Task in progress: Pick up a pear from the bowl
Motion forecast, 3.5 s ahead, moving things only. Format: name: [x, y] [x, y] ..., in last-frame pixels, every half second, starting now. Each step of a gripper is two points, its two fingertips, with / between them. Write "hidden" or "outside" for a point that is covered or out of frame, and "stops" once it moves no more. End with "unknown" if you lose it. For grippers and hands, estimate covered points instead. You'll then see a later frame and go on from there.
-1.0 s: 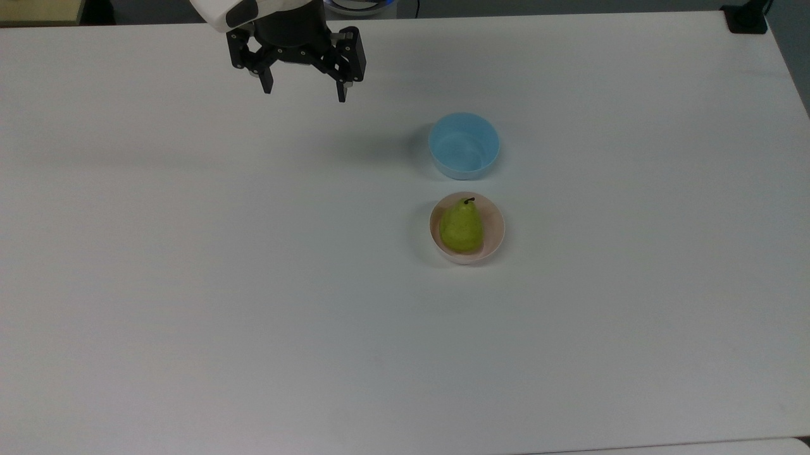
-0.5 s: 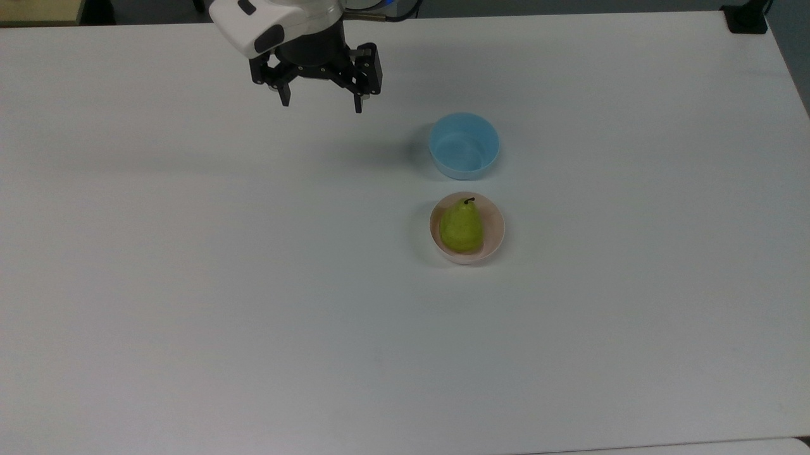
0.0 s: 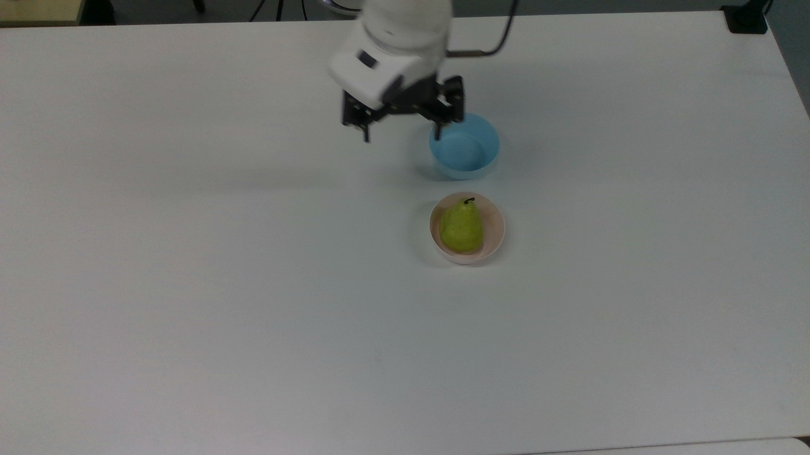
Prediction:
green pear: [462, 226] [462, 226] [463, 226] [467, 229] [437, 213] [343, 223] [325, 233] [325, 233]
black robot gripper: [367, 142]/[437, 139] [426, 201]/[488, 196] [443, 218]/[485, 213] [447, 222]/[485, 216] [415, 207]/[458, 204] [322, 213]/[364, 214] [297, 215]/[346, 217] [282, 203]/[351, 206]

